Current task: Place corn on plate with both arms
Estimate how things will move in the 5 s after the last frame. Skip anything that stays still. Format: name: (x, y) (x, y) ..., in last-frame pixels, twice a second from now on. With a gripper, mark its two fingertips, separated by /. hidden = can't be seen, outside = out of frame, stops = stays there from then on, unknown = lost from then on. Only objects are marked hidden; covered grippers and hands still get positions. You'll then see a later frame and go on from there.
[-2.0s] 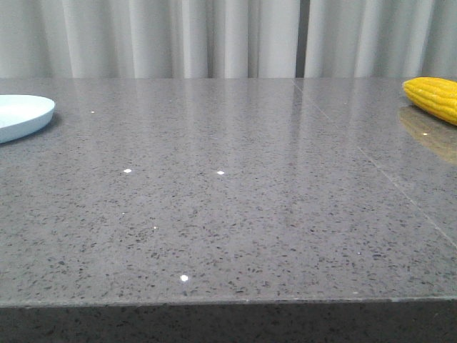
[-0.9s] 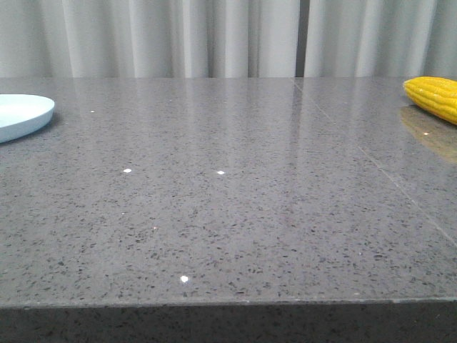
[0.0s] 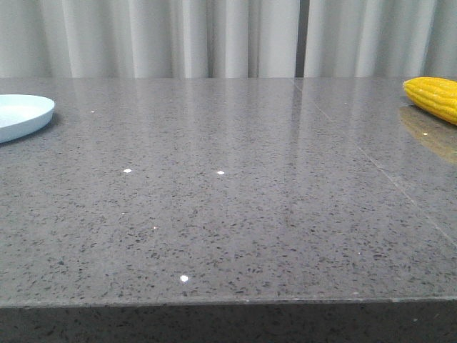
light blue plate: (21, 117) (21, 117) (21, 117) (21, 117) (21, 117) (21, 117) (26, 117) (55, 84) (160, 106) (211, 124) (212, 128)
robot's left gripper: outside outside outside outside outside outside outside outside (112, 67)/(113, 67) (141, 108)/(142, 107) (112, 80)/(138, 75)

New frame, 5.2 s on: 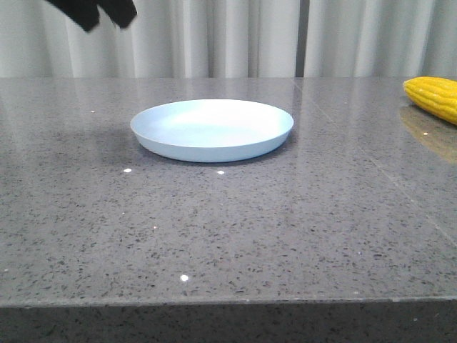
yellow corn cob: (437, 99) (437, 99) (437, 99) (437, 99) (437, 96) (435, 86) (405, 9) (294, 25) (242, 94) (236, 113) (236, 113)
robot's left gripper: (89, 7)/(117, 6) outside outside stops
robot's right gripper: outside outside outside outside (410, 90)/outside (419, 101)/(450, 99) outside (247, 6)/(283, 11) (219, 105)/(253, 105) (218, 46)/(262, 51) outside

